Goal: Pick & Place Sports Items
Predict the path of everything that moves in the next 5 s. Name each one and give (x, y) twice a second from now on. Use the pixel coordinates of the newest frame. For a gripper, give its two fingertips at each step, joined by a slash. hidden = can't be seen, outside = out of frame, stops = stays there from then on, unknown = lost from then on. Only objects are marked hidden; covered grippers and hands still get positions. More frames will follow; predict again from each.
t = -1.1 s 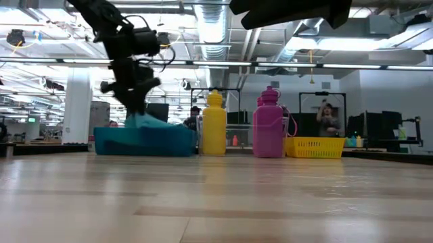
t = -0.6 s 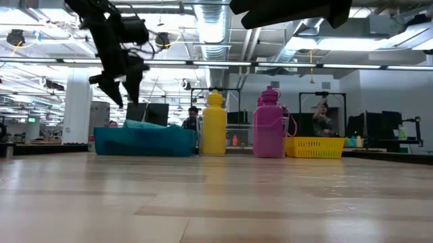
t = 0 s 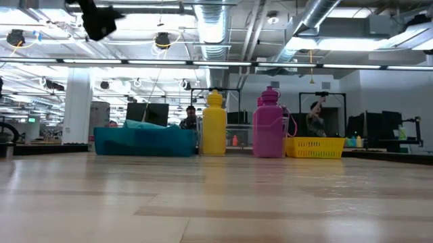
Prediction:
robot's left gripper: (125, 20)/outside outside outside (107, 27)/outside (110, 38)/(82, 8) (100, 43)/(76, 16) (99, 53)/(79, 29) (101, 57)/(82, 33) (105, 55)/(86, 33) (107, 68)/(89, 48) (105, 81)/(90, 62)
robot's right gripper: outside outside outside outside outside outside/(417, 49) (400, 71)/(383, 83) (376, 80)/(364, 90) (369, 40)/(356, 53) (366, 23)/(353, 37) (373, 76)/(360, 86)

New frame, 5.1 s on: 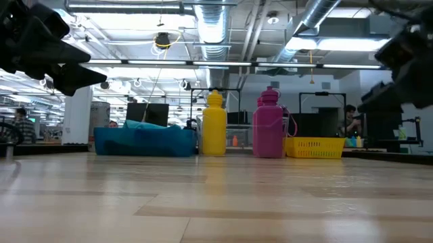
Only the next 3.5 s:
robot's left gripper: (105, 81)/(90, 63) (106, 86)/(90, 72) (106, 88)/(90, 77) stops
robot's right gripper: (369, 96)/(359, 103) (362, 102)/(353, 108) (351, 41)/(342, 52) (351, 13)/(342, 27) stops

